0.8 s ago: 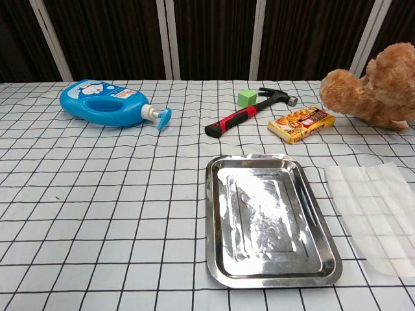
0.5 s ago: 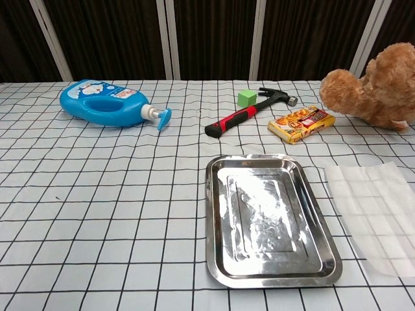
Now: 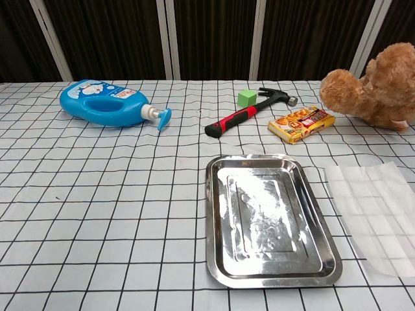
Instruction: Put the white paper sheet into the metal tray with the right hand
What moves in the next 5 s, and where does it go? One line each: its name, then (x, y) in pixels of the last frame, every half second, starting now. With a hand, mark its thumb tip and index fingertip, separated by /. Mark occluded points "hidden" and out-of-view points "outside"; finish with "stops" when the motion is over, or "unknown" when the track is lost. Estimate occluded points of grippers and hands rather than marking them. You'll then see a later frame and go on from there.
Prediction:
white paper sheet: (385, 219) (385, 219) (385, 219) (385, 219) (384, 217) (383, 217) (379, 213) (371, 207) (356, 194) (352, 191) (353, 183)
right robot hand: outside outside outside outside (414, 259)/(413, 203) (414, 262)/(411, 207) (414, 257)/(405, 203) (413, 248)/(393, 194) (402, 230)/(373, 189) (395, 218)/(386, 211) (399, 193)/(395, 195)

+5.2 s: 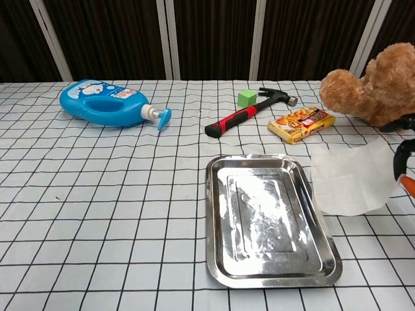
white paper sheet: (354, 178) (323, 142) (282, 140) (269, 174) (283, 198) (279, 211) (263, 210) (266, 220) (275, 213) (280, 209) (280, 220)
right robot hand: (401, 178)/(397, 180) (339, 97)/(334, 98) (287, 89)/(284, 88) (287, 150)/(284, 152) (315, 193)/(311, 196) (316, 220)/(313, 224) (282, 218)/(277, 222) (295, 227)/(291, 231) (315, 218)/(313, 222) (327, 207)/(326, 212) (338, 240)/(289, 167)

